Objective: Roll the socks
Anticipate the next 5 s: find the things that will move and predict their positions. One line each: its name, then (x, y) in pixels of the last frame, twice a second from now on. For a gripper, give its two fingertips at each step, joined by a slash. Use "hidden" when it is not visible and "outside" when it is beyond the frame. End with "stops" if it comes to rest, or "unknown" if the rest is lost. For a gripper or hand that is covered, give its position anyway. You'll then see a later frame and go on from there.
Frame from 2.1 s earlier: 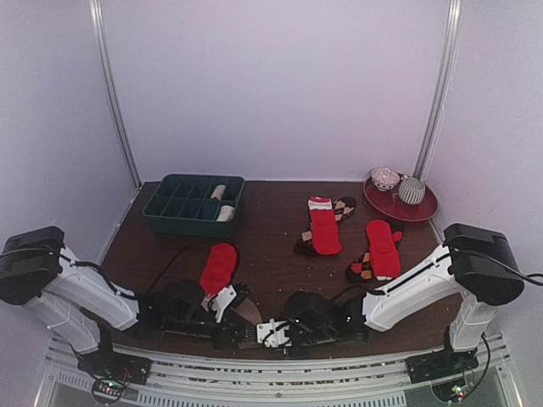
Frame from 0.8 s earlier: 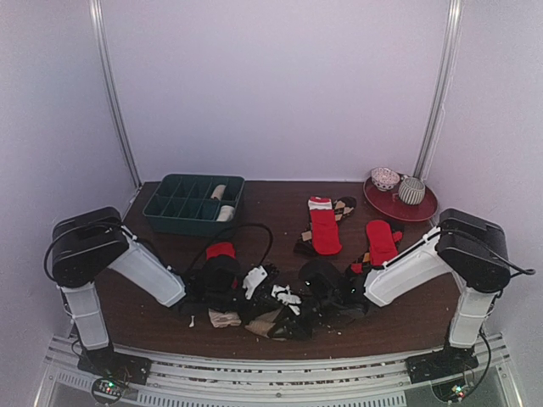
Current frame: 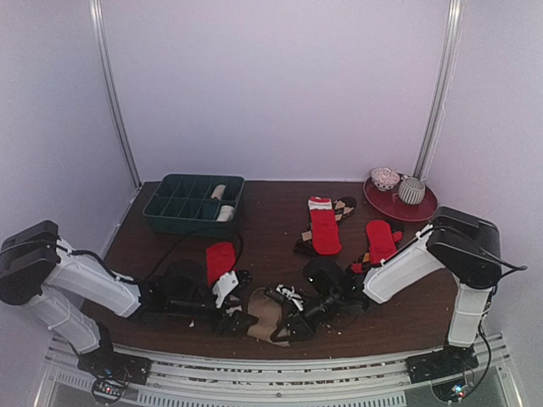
tan sock: (266, 317) (265, 317) (265, 318) (265, 318) (260, 321) (255, 322) (254, 321) (252, 321) (249, 321) (258, 322) (267, 323)
left gripper: (259, 321)/(256, 317) (262, 344)/(258, 310) (263, 346)/(262, 317) (265, 343)/(265, 328) (262, 340)/(260, 336) (258, 340)/(257, 336) (259, 340)/(257, 336) (259, 340)/(257, 336) (258, 342)/(256, 337) (264, 331)/(263, 326) (271, 319)/(270, 314)
right gripper: (273, 342)/(272, 337) (273, 342)/(271, 337) (273, 342)/(271, 337) (274, 342)/(272, 337) (290, 332)/(287, 327) (290, 335)/(288, 327) (272, 344)/(274, 333) (260, 344)/(263, 331) (254, 340)/(254, 331) (262, 341)/(261, 333) (271, 342)/(269, 335)

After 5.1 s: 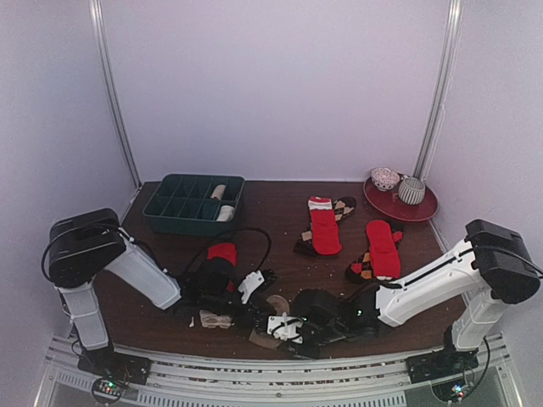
tan sock: (269, 323) (270, 326) (267, 327) (265, 326) (265, 326) (265, 326) (263, 325) (261, 323) (260, 323) (259, 323) (255, 322)
left gripper: (272, 317)/(271, 312) (280, 314)/(278, 308) (279, 316)/(276, 311) (263, 333)/(261, 328) (260, 338)/(258, 334) (264, 340)/(261, 335) (264, 338)/(261, 334) stops
right gripper: (272, 343)/(271, 335) (276, 347)/(274, 342) (275, 349)/(273, 344) (275, 349)/(272, 344) (275, 348)/(273, 344) (276, 348)/(274, 344) (288, 342)/(284, 337) (301, 336)/(297, 330) (281, 352)/(287, 334) (270, 349)/(280, 327) (261, 342)/(268, 325)

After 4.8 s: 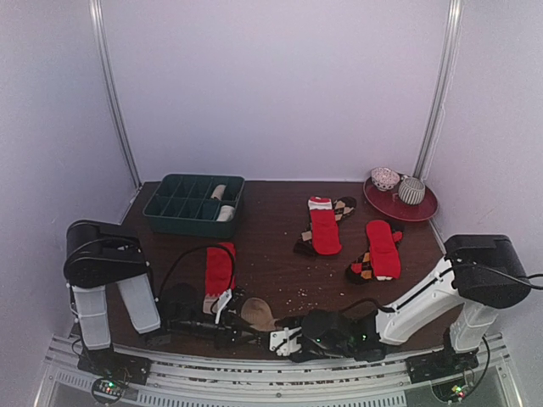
tan sock: (258, 322) (248, 321) (247, 320) (247, 319) (249, 323) (255, 329) (257, 328) (257, 326) (260, 325) (264, 322) (266, 323)
left gripper: (261, 336)/(260, 332) (259, 336)/(257, 332) (253, 328)/(252, 323) (248, 321)/(247, 315) (256, 318)/(254, 312) (269, 315)/(266, 310) (264, 314)/(262, 309) (252, 313)/(250, 309) (261, 318)/(259, 313) (274, 311)/(272, 306) (275, 309)/(272, 304)
right gripper: (265, 345)/(275, 324) (253, 336)/(253, 326) (253, 334)/(253, 325) (253, 332)/(253, 323) (253, 336)/(253, 328) (254, 342)/(254, 334) (255, 342)/(255, 334) (255, 340)/(255, 332) (256, 339)/(255, 331) (262, 337)/(261, 330) (274, 338)/(271, 334)

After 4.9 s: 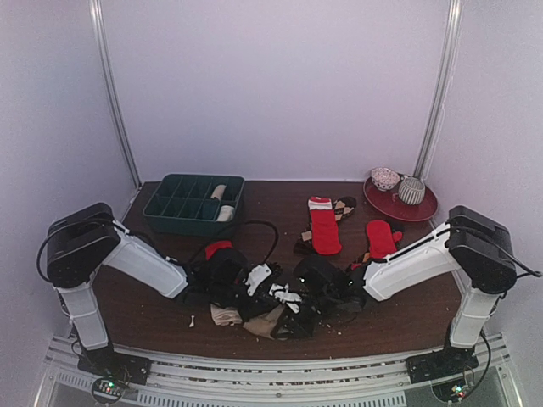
tan sock: (266, 322) (261, 331) stops
left gripper: (276, 309)/(273, 304) (266, 312)/(263, 308) (257, 322)/(242, 297) (254, 342)/(244, 309) (261, 345)/(254, 320) (264, 340)/(259, 332) (267, 337)/(264, 332) stops

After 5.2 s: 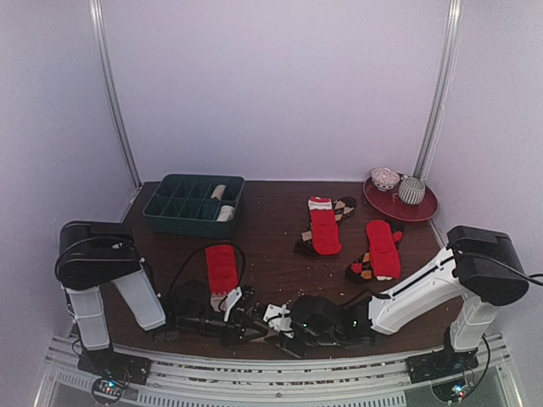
tan sock: (261, 327) (264, 328) (266, 328) (266, 328) (265, 327) (264, 326) (263, 326) (262, 325) (261, 323) (264, 323) (272, 321)
left gripper: (269, 334)/(267, 330) (270, 334)/(268, 330) (271, 334)/(269, 330) (271, 334)/(269, 330) (271, 334)/(269, 330) (271, 334)/(269, 330) (269, 333)/(267, 329) (265, 336)/(263, 321) (261, 340)/(259, 313) (264, 334)/(261, 316) (274, 327)/(271, 320)
right gripper: (266, 342)/(266, 334) (276, 344)/(274, 335) (284, 345)/(280, 335) (282, 345)/(280, 335) (277, 343)/(276, 335) (271, 342)/(273, 336) (270, 338)/(272, 333) (269, 335)/(269, 330) (269, 332)/(267, 327) (272, 331)/(269, 326) (279, 329)/(277, 324)

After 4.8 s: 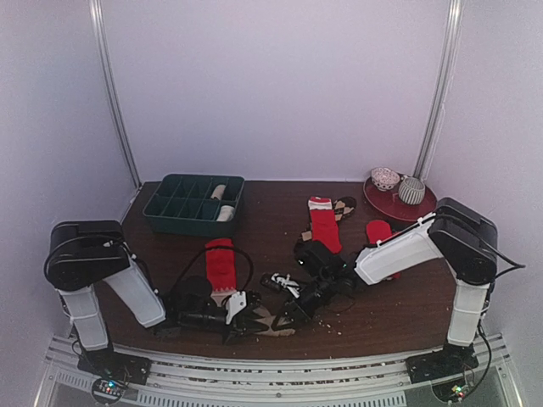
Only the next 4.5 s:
tan sock: (266, 322) (276, 319) (273, 318) (268, 318) (263, 317) (259, 317) (253, 319) stops
left gripper: (269, 328)/(265, 320) (279, 324)/(277, 319) (275, 328)/(271, 315) (268, 334)/(261, 310) (261, 339)/(252, 306) (234, 308)/(222, 271) (230, 291)/(211, 264) (230, 313)/(225, 284) (232, 332)/(234, 303) (253, 333)/(254, 309)
right gripper: (275, 331)/(272, 326) (289, 321)/(286, 316) (287, 320)/(284, 314) (281, 322)/(279, 315) (275, 324)/(274, 317) (272, 324)/(271, 316) (266, 325)/(265, 318) stops

